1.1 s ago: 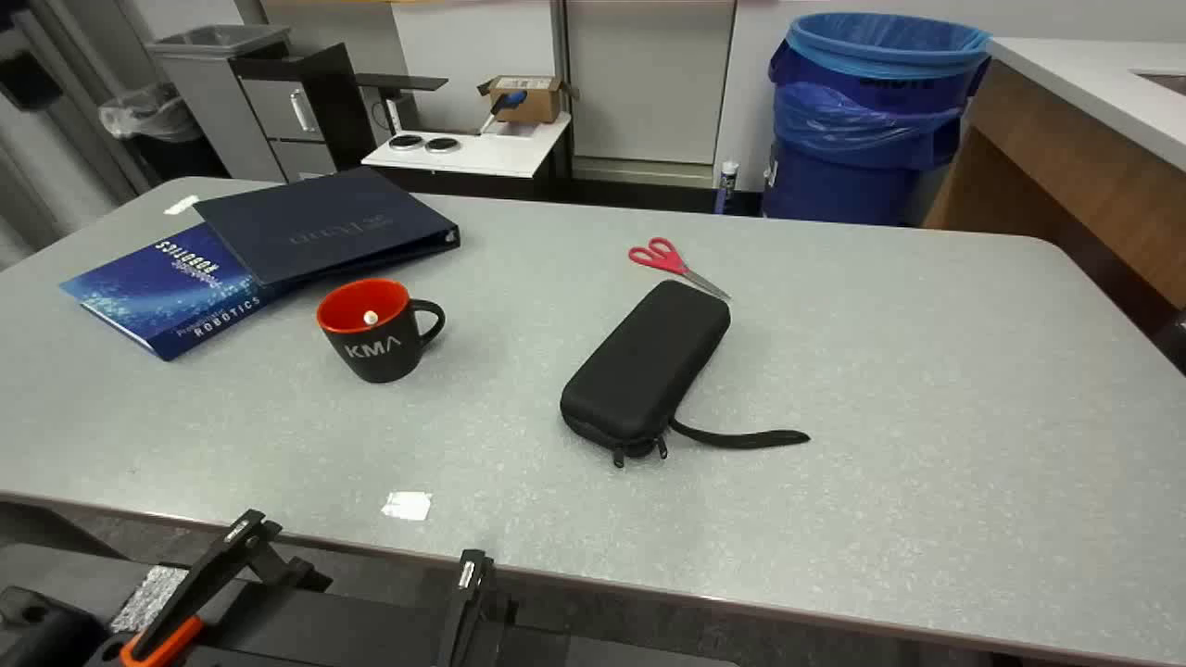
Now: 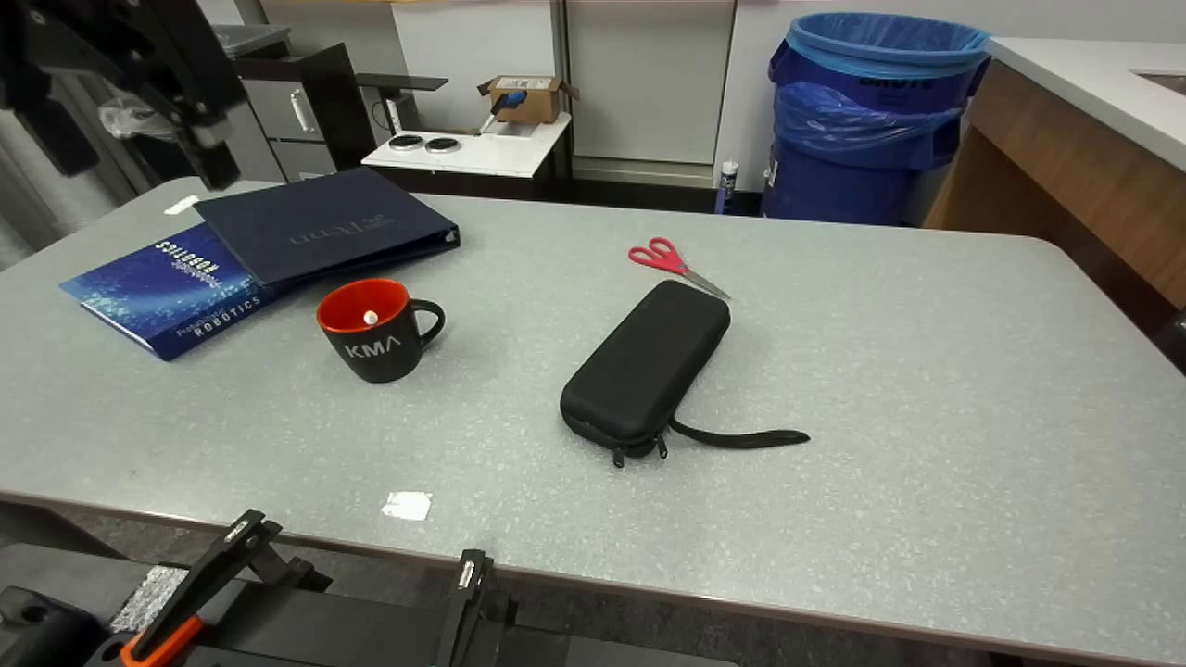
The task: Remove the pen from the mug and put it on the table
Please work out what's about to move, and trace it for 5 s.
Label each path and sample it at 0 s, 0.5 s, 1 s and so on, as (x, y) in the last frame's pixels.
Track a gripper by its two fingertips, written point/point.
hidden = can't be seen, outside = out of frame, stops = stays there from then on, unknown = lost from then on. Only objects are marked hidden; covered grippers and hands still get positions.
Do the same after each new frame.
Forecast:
white and silver pen: (373, 324) (373, 324) (373, 324) (373, 324) (373, 324) (373, 324) (373, 324) (373, 324) (370, 323) (367, 305) (366, 279)
black robot gripper: (80, 169)/(222, 182) (121, 198)/(259, 206) (163, 228)/(296, 230) (280, 267)/(393, 262) (330, 285)/(426, 282) (336, 297)/(427, 296) (322, 309)/(413, 309) (309, 322)/(399, 323) (331, 327)/(373, 329) (336, 312)/(357, 313) (333, 287)/(347, 286)

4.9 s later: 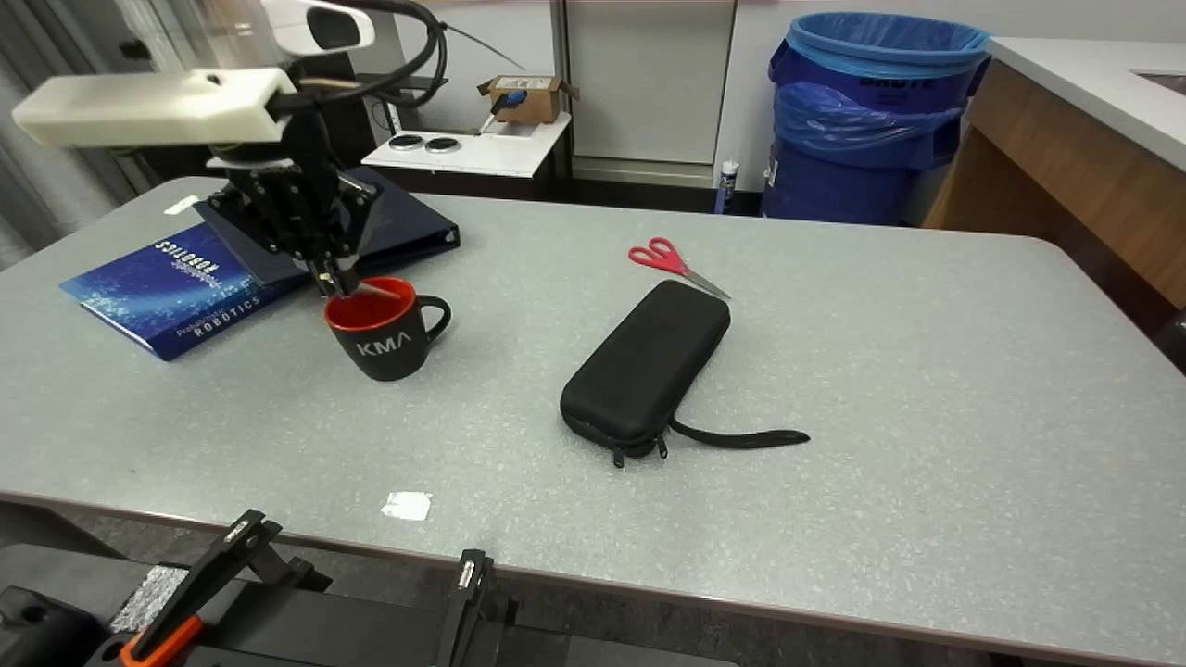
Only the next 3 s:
white and silver pen: (365, 285) (400, 249) (514, 269) (529, 301) (515, 315) (504, 320) (508, 322)
black robot gripper: (332, 293)/(347, 293) (366, 261)/(381, 257) (479, 282)/(492, 281) (500, 316)/(511, 316) (489, 335)/(500, 336) (465, 328)/(490, 335) (437, 308)/(487, 321)

